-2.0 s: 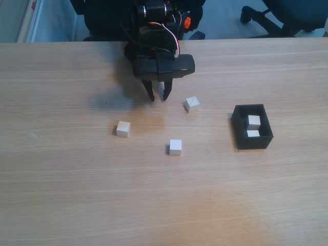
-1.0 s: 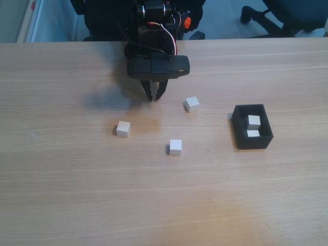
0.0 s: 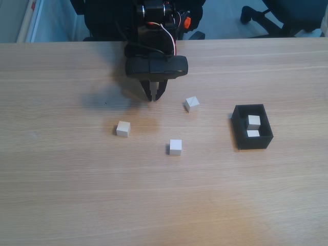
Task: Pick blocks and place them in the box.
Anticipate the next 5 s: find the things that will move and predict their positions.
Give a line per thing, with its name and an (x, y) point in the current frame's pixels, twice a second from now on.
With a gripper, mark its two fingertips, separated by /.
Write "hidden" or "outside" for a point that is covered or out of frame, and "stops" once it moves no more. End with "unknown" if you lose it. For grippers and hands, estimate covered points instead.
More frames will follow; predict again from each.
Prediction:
white cube: (192, 104) (192, 104) (192, 104) (192, 104) (192, 104) (192, 104) (192, 104) (207, 106) (221, 108) (233, 111) (243, 115)
gripper: (152, 100)/(152, 100) (152, 101)/(153, 101) (163, 95)/(171, 95) (177, 91)/(192, 91) (186, 95)/(207, 94) (185, 103)/(205, 100) (186, 110)/(203, 107) (186, 112)/(194, 111) (197, 116)/(202, 115) (240, 115)/(247, 114) (254, 112)/(266, 110)

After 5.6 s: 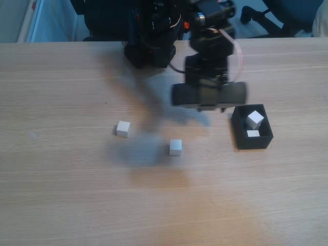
white cube: (175, 147) (175, 147) (175, 147) (175, 147) (178, 142) (220, 119) (250, 114) (263, 119) (254, 112) stops
gripper: (204, 114)/(220, 114) (170, 131)/(191, 133) (167, 143)/(188, 145) (166, 149)/(183, 151) (170, 148)/(176, 148) (219, 119)/(226, 117) (256, 113)/(263, 111) (260, 116)/(274, 112) (212, 119)/(227, 118) (125, 110)/(146, 115) (113, 123)/(134, 130)

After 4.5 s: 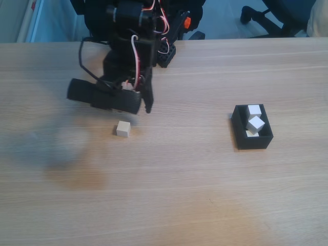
white cube: (124, 129) (124, 129) (124, 129) (121, 129) (131, 127) (171, 120) (244, 97) (245, 104) (246, 110) stops
gripper: (125, 110)/(146, 115) (113, 123)/(134, 130) (114, 125)/(134, 131) (114, 130)/(129, 134) (118, 129)/(124, 130) (171, 125)/(178, 124) (241, 101)/(246, 98) (249, 108)/(256, 105) (250, 108)/(258, 104) (233, 102)/(240, 99) (181, 103)/(182, 103)

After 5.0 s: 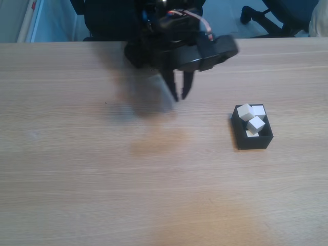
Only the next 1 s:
gripper: (181, 103)/(182, 103) (154, 108)/(154, 108) (153, 100)/(153, 100)

